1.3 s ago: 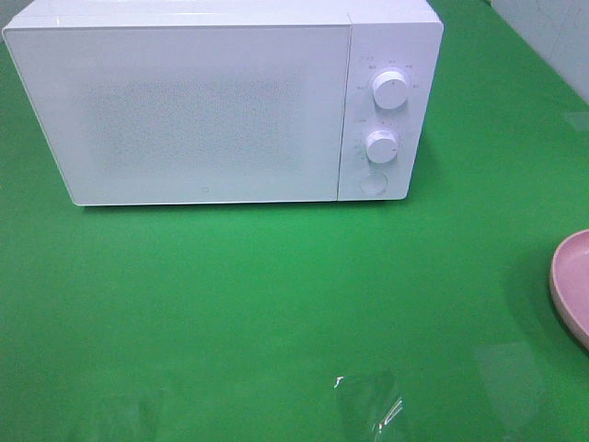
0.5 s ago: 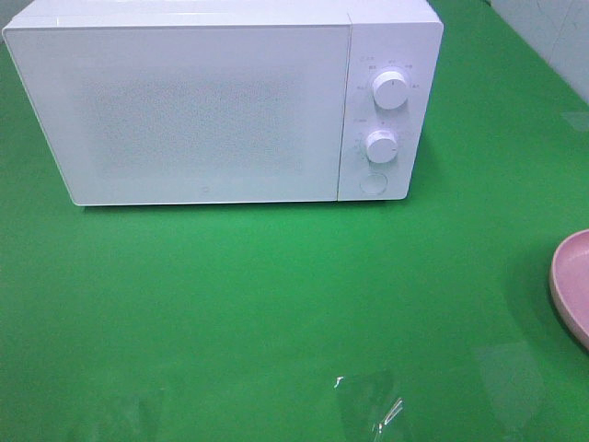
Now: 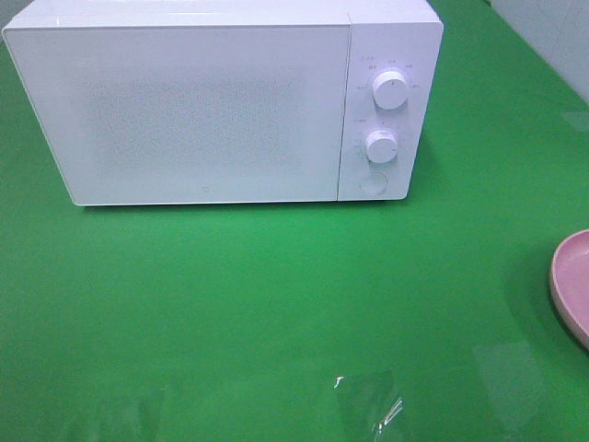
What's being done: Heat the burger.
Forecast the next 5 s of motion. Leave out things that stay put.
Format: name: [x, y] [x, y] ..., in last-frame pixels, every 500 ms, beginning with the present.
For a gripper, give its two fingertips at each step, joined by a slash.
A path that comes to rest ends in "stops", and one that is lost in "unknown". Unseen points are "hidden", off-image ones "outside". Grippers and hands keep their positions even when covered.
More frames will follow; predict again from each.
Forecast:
black robot gripper: outside outside outside [583, 81]/[587, 87] [484, 116]/[552, 134] [416, 142]/[506, 150] [385, 150]/[477, 166] [380, 146]/[459, 181] [403, 118]/[415, 206] [422, 129]/[411, 215] [419, 130]/[404, 210]

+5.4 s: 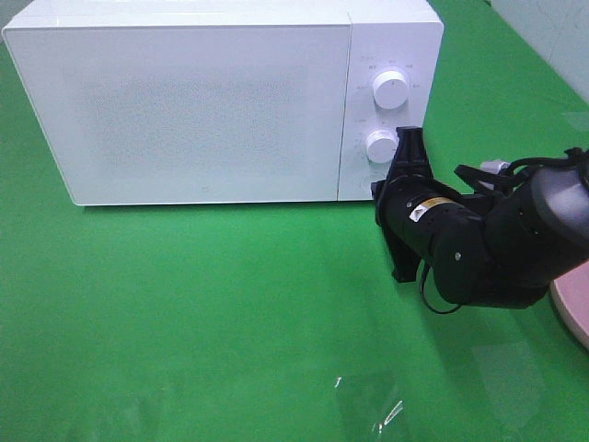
white microwave door: [190, 115] [190, 115] [190, 115] [190, 115] [190, 115] [182, 137] [139, 180] [123, 193] [116, 198] stops
black robot gripper: [410, 131]/[392, 203] [405, 130]/[386, 196] [400, 130]/[380, 190] [398, 130]/[376, 187] [397, 130]/[374, 185] [394, 130]/[372, 183] [394, 130]/[372, 183] [394, 129]/[370, 188] [392, 129]/[367, 195] [361, 142]/[368, 212] [335, 195]/[373, 241]

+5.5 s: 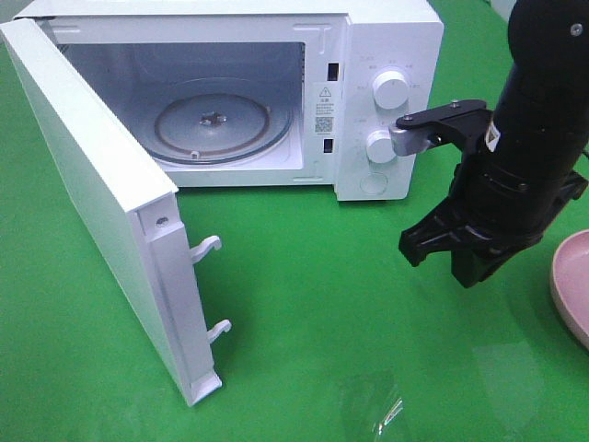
black robot gripper: [412, 250]/[467, 278] [550, 253]/[583, 237] [564, 255]/[587, 242] [562, 275]/[587, 258] [552, 296]/[582, 275] [531, 310]/[573, 286] [525, 322]/[571, 293] [536, 324]/[572, 297] [565, 320]/[579, 307] [576, 323]/[586, 311] [577, 349]/[587, 334]

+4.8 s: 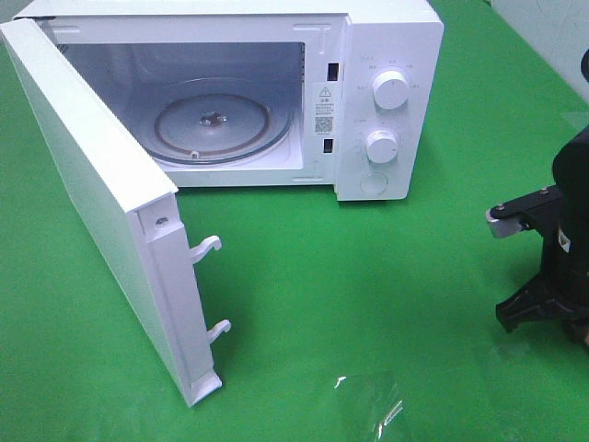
pink plate: hidden hidden hidden [582, 221] [554, 232] [537, 255] [525, 281] [475, 276] [420, 294] [418, 265] [413, 256]
burger with lettuce: hidden hidden hidden hidden [569, 195] [551, 211] [528, 230] [472, 212] [397, 226] [389, 207] [380, 207]
black robot gripper: [578, 340]/[587, 326] [576, 352]/[587, 337] [579, 323]/[587, 311] [572, 310]/[581, 295] [560, 316]/[569, 296] [561, 340]/[570, 318] [566, 368]/[575, 345] [538, 364]/[548, 333] [467, 386]/[487, 358] [464, 350]/[481, 327] [474, 330]/[489, 306]

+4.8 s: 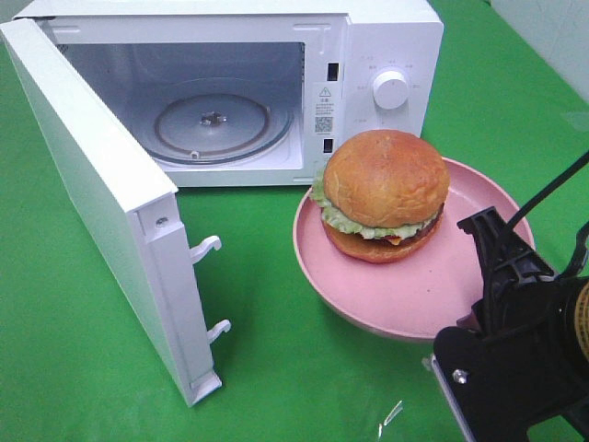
pink plate: [414, 246] [412, 271] [393, 252] [374, 234] [349, 215] [305, 201] [269, 188] [241, 175] [228, 168] [214, 160] [209, 152]
burger with lettuce: [382, 195] [377, 226] [360, 207] [343, 188] [321, 171] [281, 160] [246, 148] [217, 137] [202, 130] [187, 123] [185, 117]
black robot gripper: [467, 326]/[482, 304] [485, 335]/[500, 309] [467, 316]/[485, 292] [450, 297]/[470, 274] [427, 269]/[444, 245] [380, 241]/[395, 220] [335, 220]/[347, 199] [297, 202]/[307, 180] [275, 192]/[284, 171] [253, 182]/[262, 162] [239, 172]/[247, 154]

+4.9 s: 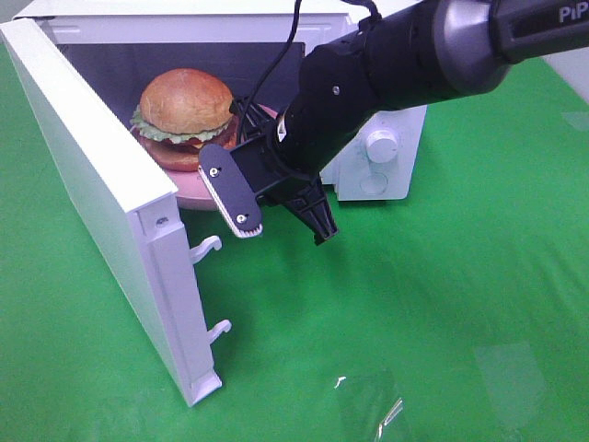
pink plate: [210, 155] [207, 145] [204, 136] [208, 130] [216, 126] stops
burger with lettuce: [185, 120] [186, 110] [186, 100] [192, 93] [202, 88] [201, 92] stops
black robot gripper: [241, 173]/[249, 155] [232, 169]/[239, 151] [222, 164]/[228, 147] [223, 161]/[227, 144] [230, 159]/[234, 142] [233, 164]/[233, 132] [235, 168]/[231, 109] [249, 175]/[251, 89] [267, 182]/[279, 72] [285, 189]/[307, 55] [317, 186]/[364, 53]

